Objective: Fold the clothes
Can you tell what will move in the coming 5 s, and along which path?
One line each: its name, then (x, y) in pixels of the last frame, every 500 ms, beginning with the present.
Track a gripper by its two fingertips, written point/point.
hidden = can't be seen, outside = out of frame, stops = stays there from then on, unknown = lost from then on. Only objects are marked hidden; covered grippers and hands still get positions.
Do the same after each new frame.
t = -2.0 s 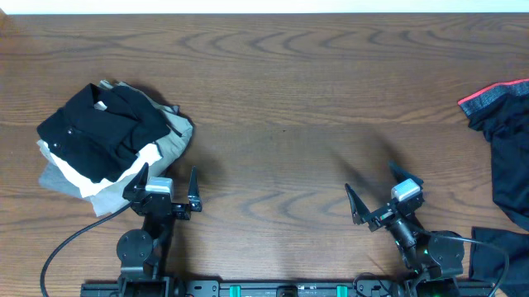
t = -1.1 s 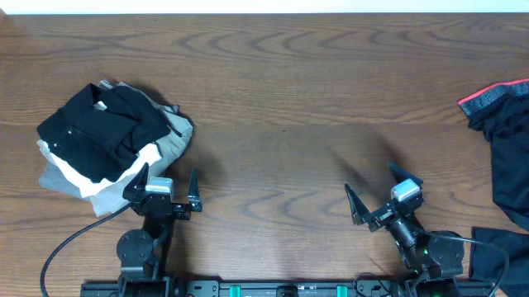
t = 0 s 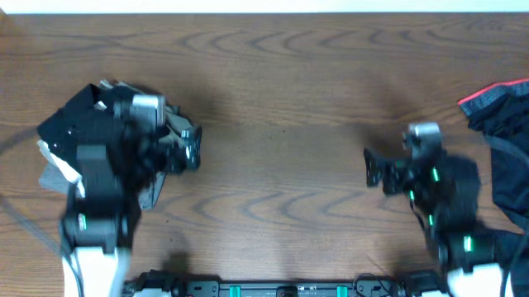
dark leggings with red waistband: (512, 165) (512, 165) (512, 165) (512, 165) (503, 158) (457, 148) (386, 137) stops
robot's left gripper: (156, 121)/(200, 126) (167, 124)/(208, 122) (185, 122)/(198, 121) (186, 122)/(197, 121) (186, 122)/(197, 121) (179, 127)/(193, 126) (172, 127)/(189, 126) (222, 115)/(229, 116) (262, 139)/(267, 141) (259, 145)/(261, 146) (256, 149)/(258, 150)
robot's right gripper: (366, 146)/(409, 141) (357, 99)/(386, 98) (470, 84)/(470, 84) (476, 108)/(476, 108) (463, 98)/(463, 98) (337, 83)/(337, 83) (258, 122)/(258, 122) (337, 85)/(337, 85) (457, 135)/(457, 135) (486, 176)/(486, 176) (499, 168)/(499, 168)

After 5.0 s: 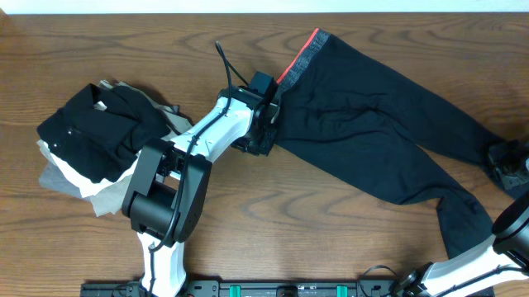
dark leggings with red waistband: (386, 137) (386, 136) (386, 136) (373, 137) (352, 139) (340, 136) (339, 134) (340, 134) (341, 134) (343, 133) (351, 132)
robot's left gripper: (256, 149)/(258, 150) (253, 142)/(260, 145) (265, 114)/(273, 117) (260, 127)/(260, 128) (214, 142)/(215, 142) (207, 143)/(210, 143) (200, 143)/(212, 143) (192, 119)/(214, 118) (191, 113)/(214, 111) stops
robot's right gripper: (499, 168)/(499, 168) (514, 143)/(514, 143) (527, 111)/outside (509, 121)/(512, 128) (469, 132)/(470, 132) (470, 109)/(470, 109) (444, 75)/(449, 87) (478, 97)/(486, 109) (466, 198)/(466, 198) (468, 216)/(468, 216) (499, 189)/(499, 189)

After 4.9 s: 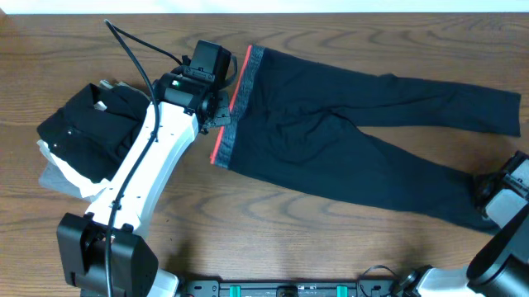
dark leggings with red waistband: (351, 132) (352, 131) (353, 130) (354, 129) (352, 129) (350, 130) (350, 130) (350, 130) (348, 132) (341, 136) (335, 144)
robot's left gripper: (192, 115)/(216, 113) (192, 124)/(221, 121) (202, 159)/(228, 156) (218, 174)/(236, 168) (226, 169)/(227, 169) (218, 169)/(219, 169) (218, 169)/(219, 169) (218, 171)/(219, 171) (217, 174)/(218, 174) (211, 174)/(212, 174) (198, 189)/(199, 189)
robot's right gripper: (496, 195)/(496, 195) (492, 150)/(498, 167) (471, 143)/(481, 168) (449, 163)/(461, 187) (463, 173)/(477, 198) (484, 206)/(493, 231) (508, 214)/(511, 235) (507, 210)/(510, 231) (507, 217)/(507, 217) (527, 208)/(527, 208) outside

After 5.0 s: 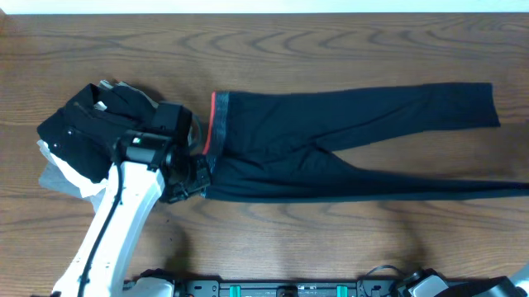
dark leggings with red waistband: (335, 144) (347, 135) (350, 130) (348, 129) (345, 122) (342, 111) stops
robot's left gripper: (198, 189)/(199, 189) (201, 171)/(202, 170) (209, 155)/(210, 154) (212, 131)/(213, 131) (210, 128)/(211, 127) (200, 107)/(201, 106) (201, 108)/(205, 106) (193, 126)/(214, 117) (205, 107)/(211, 106) (202, 121)/(216, 120) (212, 124)/(230, 124)
robot's right gripper: outside outside (527, 112)/(527, 112) (505, 102)/(505, 102) (495, 88)/(495, 88) (497, 82)/(497, 82) (493, 84)/(493, 84) (465, 87)/(469, 103) (445, 98)/(454, 109) (452, 96)/(480, 115) (465, 97)/(491, 113)

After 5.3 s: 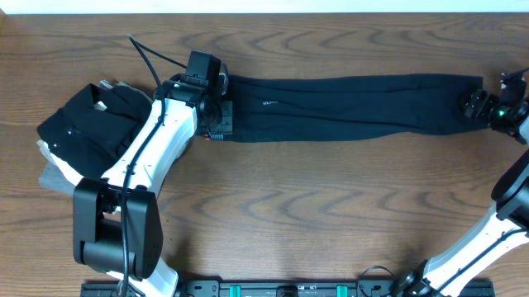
dark leggings with red waistband: (341, 107) (341, 107) (371, 112) (370, 113) (343, 112) (325, 111) (318, 111) (318, 111) (319, 111) (322, 112) (328, 112)
robot's left gripper: (213, 124)/(231, 124) (213, 122)/(232, 122) (213, 120)/(232, 120) (213, 120)/(232, 120) (196, 121)/(215, 119) (185, 120)/(205, 117) (185, 121)/(205, 118) (206, 114)/(231, 110) (235, 118)/(256, 109) (255, 119)/(277, 112) (259, 116)/(280, 109)
robot's right gripper: (462, 101)/(484, 112) (462, 112)/(462, 112) outside (497, 93)/(497, 93) (390, 80)/(390, 80) (298, 91)/(298, 91) (278, 84)/(285, 83) (315, 87)/(326, 87) (339, 95)/(355, 97) (339, 94)/(355, 96) (342, 95)/(348, 96)

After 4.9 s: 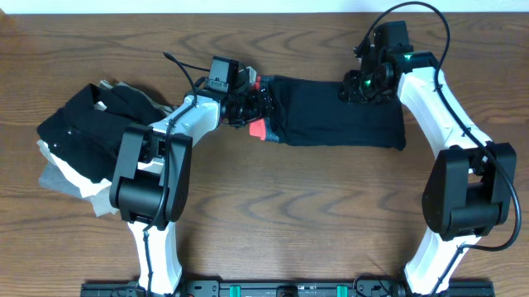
robot's left gripper: (259, 115)/(280, 107) (259, 117)/(282, 109) (248, 124)/(272, 112) (264, 118)/(283, 109) (269, 121)/(283, 111) (243, 129)/(258, 110) (259, 135)/(279, 115) (264, 118)/(283, 104) (268, 110)/(287, 98) (271, 111)/(293, 101) (272, 115)/(278, 113)
robot's right gripper: (340, 94)/(353, 96) (337, 111)/(337, 111) (337, 123)/(337, 123) stops

